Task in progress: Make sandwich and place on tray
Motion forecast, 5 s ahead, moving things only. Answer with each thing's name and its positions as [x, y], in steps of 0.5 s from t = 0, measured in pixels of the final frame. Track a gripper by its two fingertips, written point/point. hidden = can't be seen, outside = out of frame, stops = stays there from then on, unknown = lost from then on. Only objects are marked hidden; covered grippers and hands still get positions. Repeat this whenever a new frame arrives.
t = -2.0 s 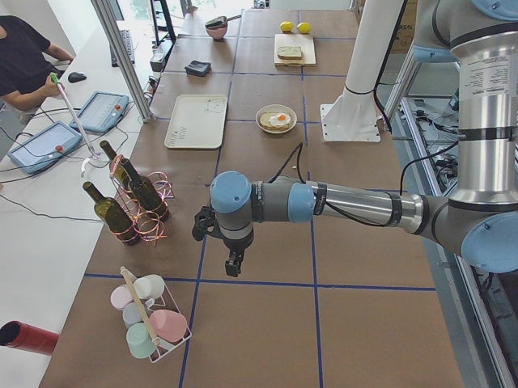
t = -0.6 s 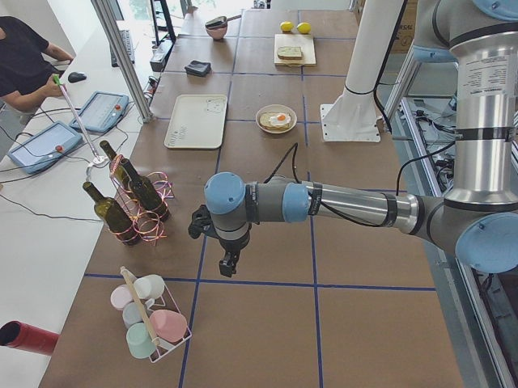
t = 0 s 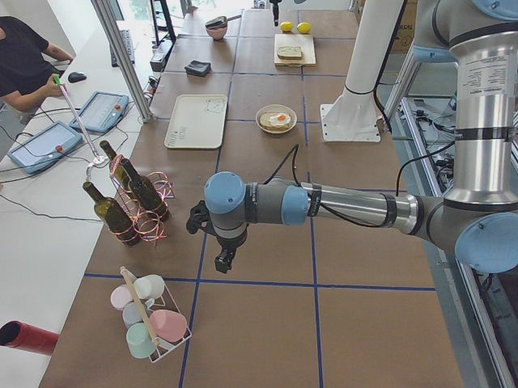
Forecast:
top bread slice: [290, 53] [290, 53] [290, 53] [290, 53] [290, 53] [289, 54] [286, 59] [282, 74] [278, 96] [277, 108] [278, 114]
robot's right gripper: [280, 32]/[280, 27] [286, 48]/[287, 43] [290, 52]/[290, 48] [292, 54]/[292, 51] [293, 54]/[293, 53] [293, 53]/[293, 53] [290, 56]/[290, 56] [281, 64]/[280, 64] [277, 88]/[277, 88] [279, 107]/[280, 107] [280, 110]/[281, 110]

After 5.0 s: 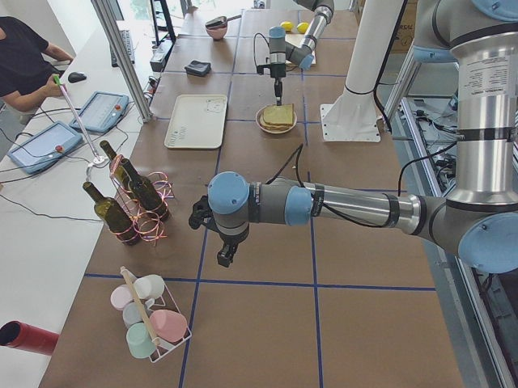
robot's left gripper: [230, 260]/[243, 233] [229, 259]/[243, 232] [230, 258]/[243, 231] [234, 241]/[244, 214] [243, 206]/[251, 182] [270, 163]/[272, 146] [287, 141]/[285, 128] [287, 137]/[286, 128] [287, 136]/[286, 130] [283, 137]/[282, 131] [281, 137]/[280, 132]
robot's right gripper: [280, 110]/[281, 110] [278, 111]/[279, 111] [277, 113]/[278, 113] [278, 105]/[280, 105] [270, 77]/[274, 76] [264, 58]/[266, 57] [260, 53]/[263, 52] stops

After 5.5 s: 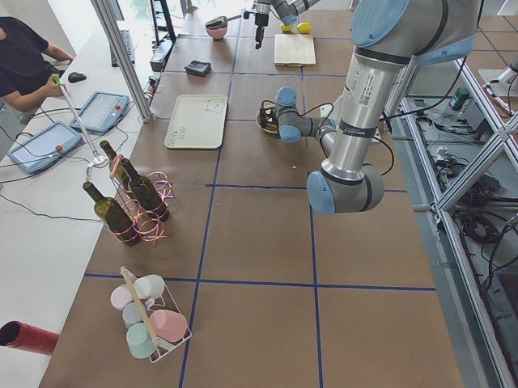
top bread slice: [274, 116] [263, 106] [236, 101] [199, 100] [197, 104] [197, 107] [197, 111] stops
round plate with egg toast: [275, 119] [264, 108] [238, 104] [202, 103] [199, 106] [198, 110] [198, 113] stops
robot's left gripper: [280, 136]/[280, 133] [275, 126]/[275, 125] [247, 116]/[246, 115] [216, 114]/[216, 113] [212, 121]/[211, 120] [214, 126]/[211, 122] [223, 130]/[219, 123] [228, 173]/[229, 164] [208, 241]/[214, 231] [225, 269]/[233, 245] [236, 275]/[244, 246]
robot's right gripper: [260, 54]/[263, 52] [262, 53]/[264, 52] [266, 52]/[268, 50] [267, 52]/[269, 50] [267, 52]/[268, 50] [266, 52]/[268, 50] [263, 44]/[266, 43] [260, 25]/[262, 21] [266, 6]/[265, 1] [268, 4]/outside [271, 7]/[269, 1]

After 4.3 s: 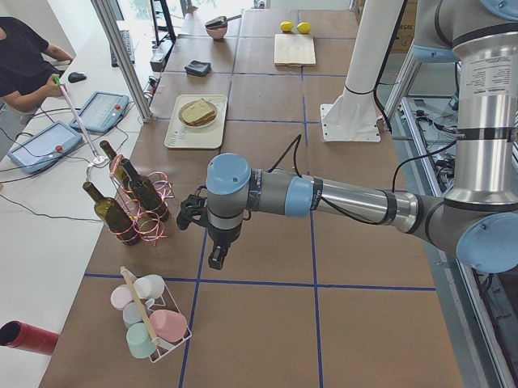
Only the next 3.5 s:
robot's left gripper: [218, 265]/[225, 249] [232, 273]/[241, 244] [243, 281]/[250, 251] [239, 281]/[247, 251] [240, 280]/[248, 251] [239, 280]/[247, 250] [245, 281]/[251, 252] [252, 277]/[256, 247]
robot's right gripper: [267, 3]/outside [270, 7]/[269, 1] [271, 8]/[269, 2] [270, 8]/[268, 1] [270, 12]/[268, 6] stops

